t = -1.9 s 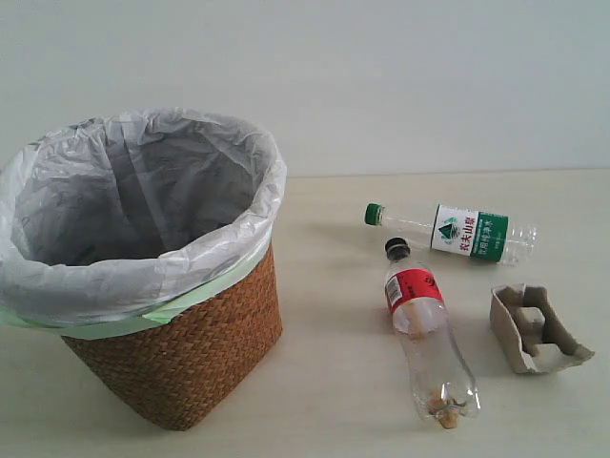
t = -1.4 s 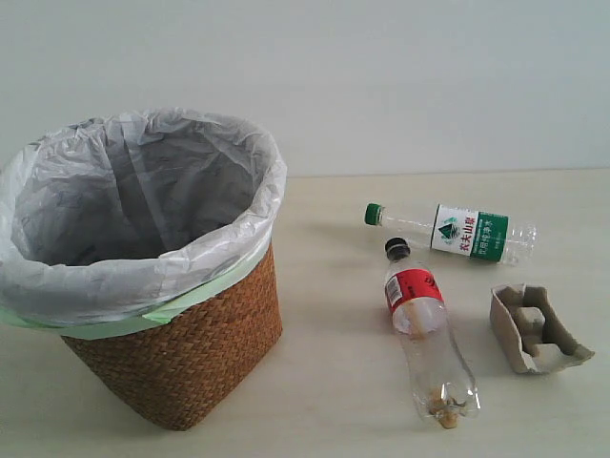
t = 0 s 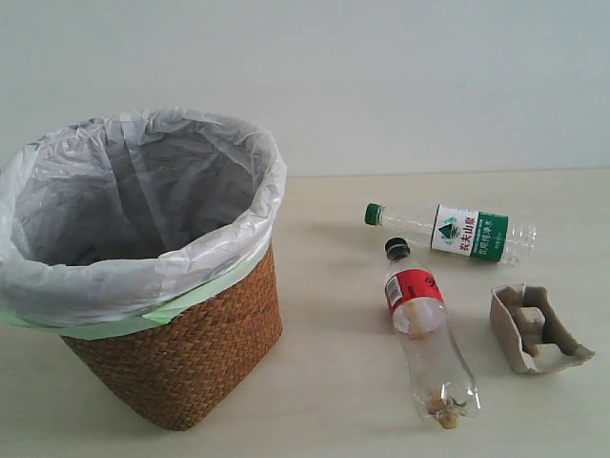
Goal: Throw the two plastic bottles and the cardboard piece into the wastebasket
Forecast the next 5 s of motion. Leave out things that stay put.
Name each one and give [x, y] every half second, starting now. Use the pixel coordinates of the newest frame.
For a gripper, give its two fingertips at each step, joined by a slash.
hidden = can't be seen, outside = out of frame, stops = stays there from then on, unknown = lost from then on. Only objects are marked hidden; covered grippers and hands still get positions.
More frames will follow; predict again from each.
cardboard egg carton piece: [536, 330] [536, 330] [536, 330] [536, 330] [537, 331] [543, 310] [549, 281] [564, 326] hidden hidden hidden
robot's right gripper: outside [555, 223]/[560, 223] [517, 233]/outside [498, 295]/[593, 287] [483, 328]/[561, 327] [505, 340]/[532, 340] [513, 280]/[543, 281] [537, 302]/[570, 305] outside [600, 296]/outside [591, 278]/outside

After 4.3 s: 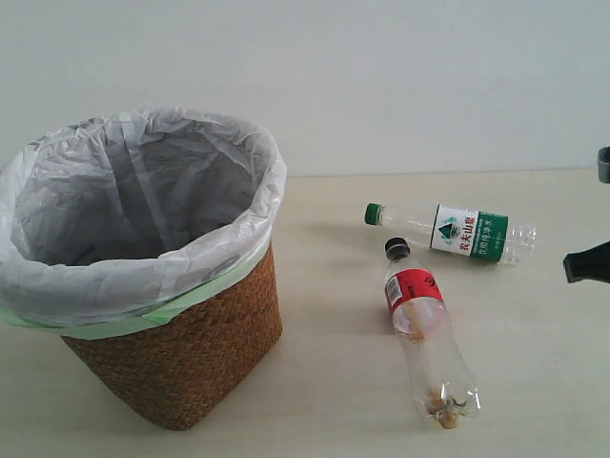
red-label plastic bottle: [427, 336] [427, 336] [427, 336] [427, 336] [427, 336] [427, 336] [426, 334] [426, 324] [499, 281] [509, 181] [313, 135]
robot's right gripper: outside [595, 288]/outside [404, 142]/[432, 142] [279, 64]/[343, 60] [377, 157]/[435, 141] [416, 293]/[467, 284] [409, 321]/[460, 316] [400, 347]/[438, 345] [441, 259]/[484, 259] [569, 281]/outside outside/[308, 0]

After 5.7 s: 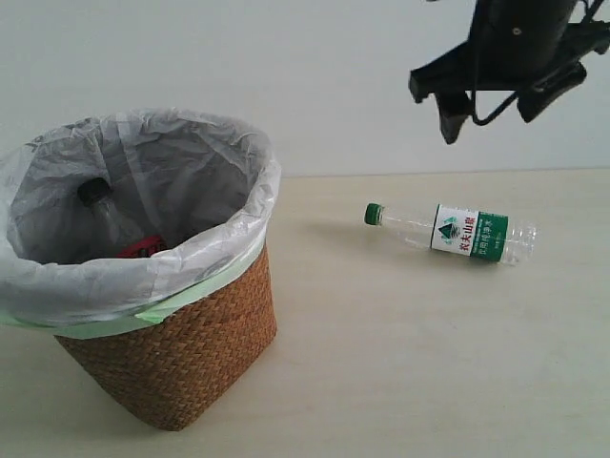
red-label plastic bottle: [140, 254] [140, 254] [140, 254] [140, 254] [140, 254] [140, 254] [140, 254] [140, 254] [148, 252] [160, 250] [160, 250]
green-label plastic bottle: [457, 232] [457, 232] [459, 236] [462, 240] [449, 238] [450, 241] [535, 241] [502, 144] [244, 132] [97, 285] [103, 282]
robot's right gripper: [453, 136]/[524, 116] [452, 215]/[491, 183] [454, 244]/[482, 207] [455, 260]/[479, 233] [425, 269]/[461, 253] [418, 268]/[471, 255] [494, 262]/[555, 252] [541, 255]/[601, 250] outside [416, 169]/[421, 168] [463, 244]/[468, 244]

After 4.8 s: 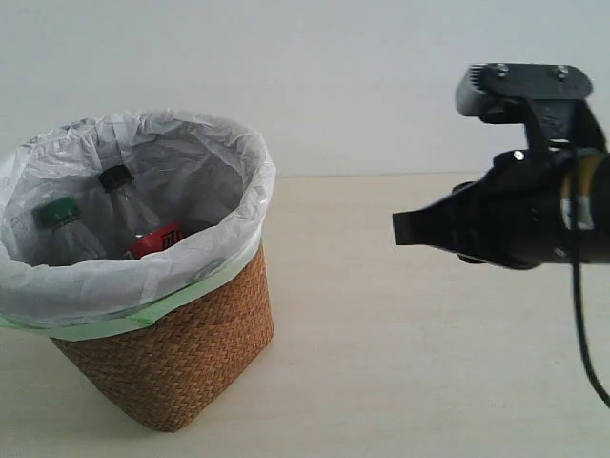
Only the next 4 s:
robot's right gripper: [432, 222]/[436, 221] [533, 289]/[538, 288] [538, 291]/[543, 290] outside outside outside outside stops

